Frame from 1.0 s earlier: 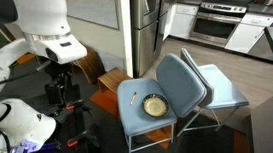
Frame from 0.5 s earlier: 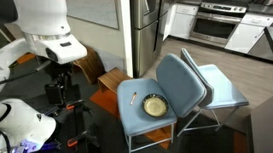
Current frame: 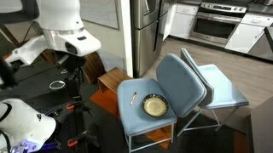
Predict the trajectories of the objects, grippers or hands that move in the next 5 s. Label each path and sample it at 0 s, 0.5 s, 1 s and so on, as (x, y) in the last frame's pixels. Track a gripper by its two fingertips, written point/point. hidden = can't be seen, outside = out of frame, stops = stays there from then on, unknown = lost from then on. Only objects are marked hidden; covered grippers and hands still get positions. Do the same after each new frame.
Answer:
gripper: (81, 99)/(82, 83) (124, 94)/(119, 79) (150, 97)/(144, 85) (157, 106)/(152, 94) (158, 112)/(153, 100) (158, 117)/(154, 105) (158, 120)/(155, 107) (157, 118)/(155, 107) (157, 117)/(156, 112) (157, 114)/(157, 113) (157, 115)/(157, 114)

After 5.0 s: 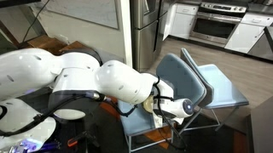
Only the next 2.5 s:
cream bowl with dark patterned rim: (154, 103) (148, 104) (144, 106) (139, 108) stops
gripper: (157, 115)/(157, 114) (152, 115)/(152, 114) (144, 117)/(144, 116) (142, 120)/(141, 117) (146, 125)/(143, 114) (137, 114)/(134, 101)

